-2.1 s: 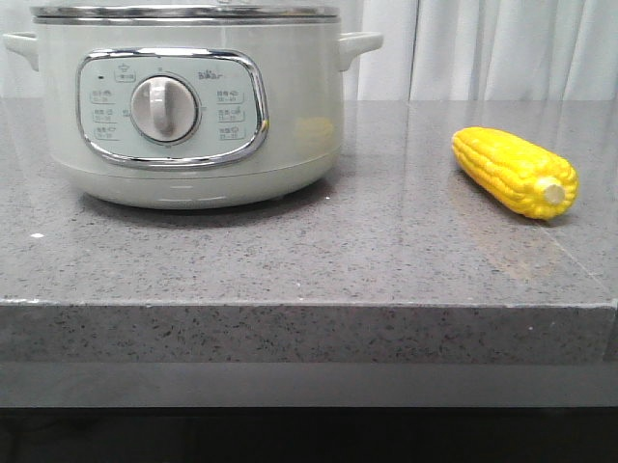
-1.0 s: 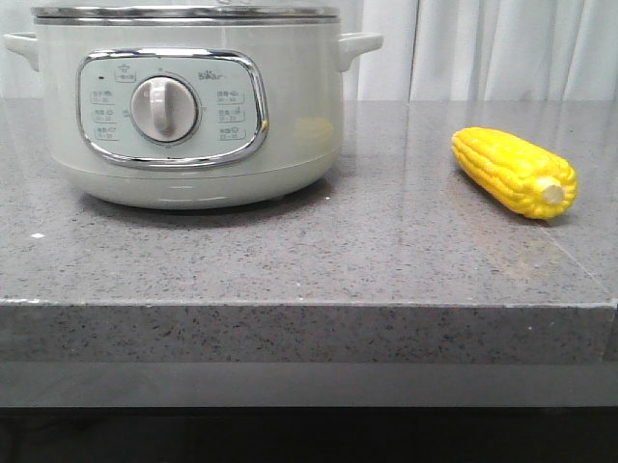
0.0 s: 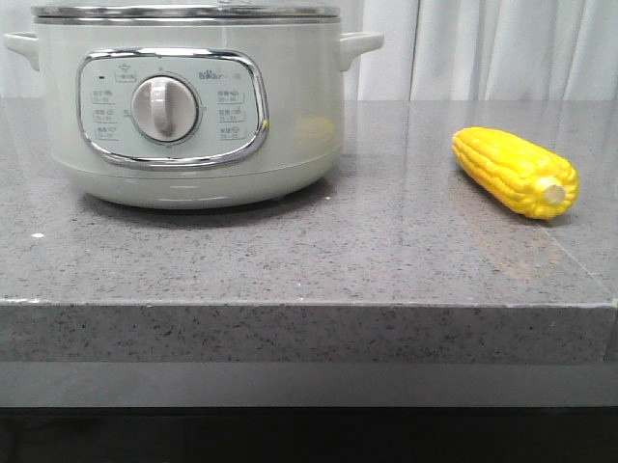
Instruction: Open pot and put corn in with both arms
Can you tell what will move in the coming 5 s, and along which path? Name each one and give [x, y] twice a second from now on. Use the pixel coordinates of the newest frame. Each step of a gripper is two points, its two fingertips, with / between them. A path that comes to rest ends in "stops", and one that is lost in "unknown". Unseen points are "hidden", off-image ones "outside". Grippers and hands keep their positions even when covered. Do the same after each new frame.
glass pot lid with steel rim: [185, 9] [185, 9] [185, 9] [185, 9] [185, 9] [185, 8] [182, 6] hidden hidden [33, 11] [20, 8]

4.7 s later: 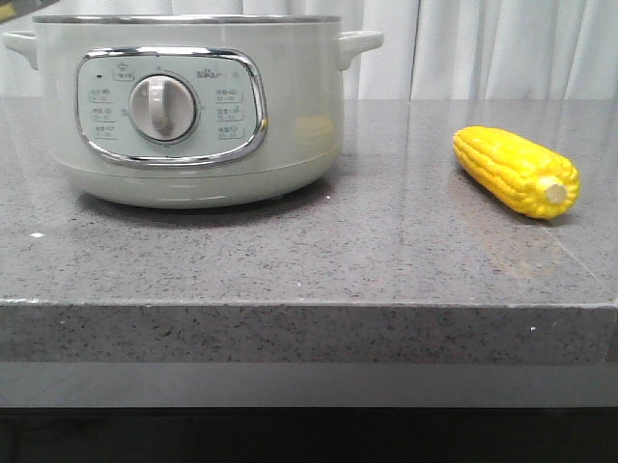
yellow corn cob: [516, 172] [516, 172] hidden hidden hidden [198, 12] hidden hidden hidden hidden hidden
right gripper: outside [509, 122]/[593, 112] outside outside outside [161, 26]/[213, 25] [158, 24]/[227, 23] outside outside outside outside

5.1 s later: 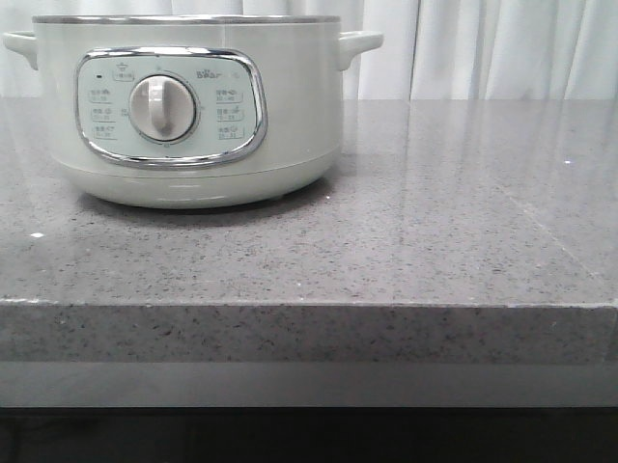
glass pot lid with steel rim: hidden [222, 3] [209, 5] [187, 6] [179, 5] stops

